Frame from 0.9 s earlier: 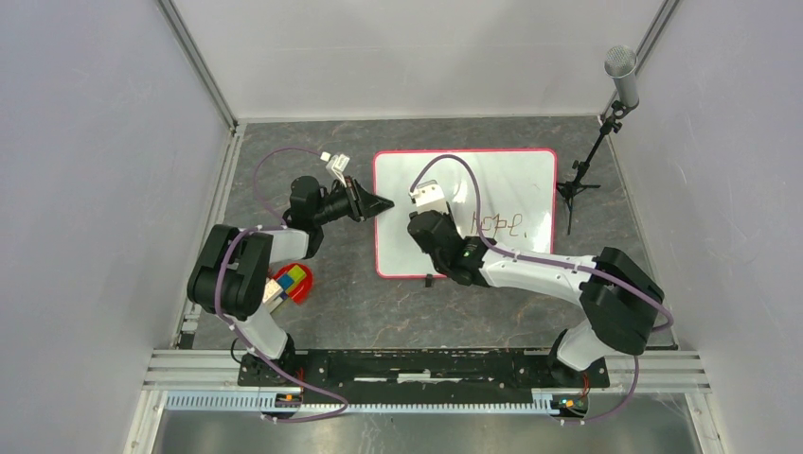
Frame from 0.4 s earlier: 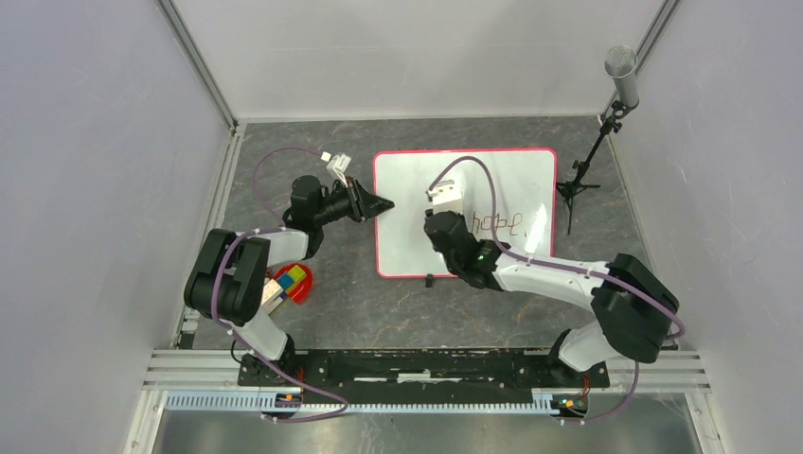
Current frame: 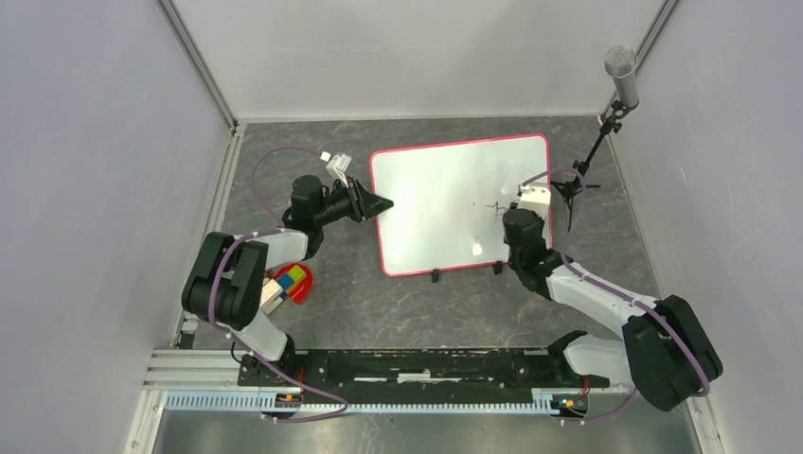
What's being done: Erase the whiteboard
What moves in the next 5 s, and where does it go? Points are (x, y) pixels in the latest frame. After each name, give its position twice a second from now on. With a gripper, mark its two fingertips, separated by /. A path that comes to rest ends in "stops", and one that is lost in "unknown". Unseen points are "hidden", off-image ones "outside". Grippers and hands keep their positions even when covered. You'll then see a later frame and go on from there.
yellow bone-shaped eraser: hidden hidden hidden hidden (523, 196) (500, 189) (515, 193) hidden (524, 159) (534, 216) (537, 263)
robot's left gripper: (387, 201)/(391, 202) (387, 201)/(390, 202) (387, 201)/(390, 202) (387, 201)/(390, 202) (387, 201)/(390, 202) (387, 201)/(390, 202) (387, 202)/(390, 202) (387, 202)/(390, 202) (387, 202)/(390, 203) (387, 203)/(389, 203) (367, 190)/(380, 193)
robot's right gripper: (514, 221)/(525, 222) (473, 215)/(483, 214) (489, 198)/(498, 198) (505, 203)/(515, 204) (503, 186)/(513, 187) (511, 201)/(521, 202) (496, 177)/(505, 178) (532, 211)/(541, 213) (518, 145)/(527, 148) (536, 226)/(545, 228) (525, 283)/(534, 285)

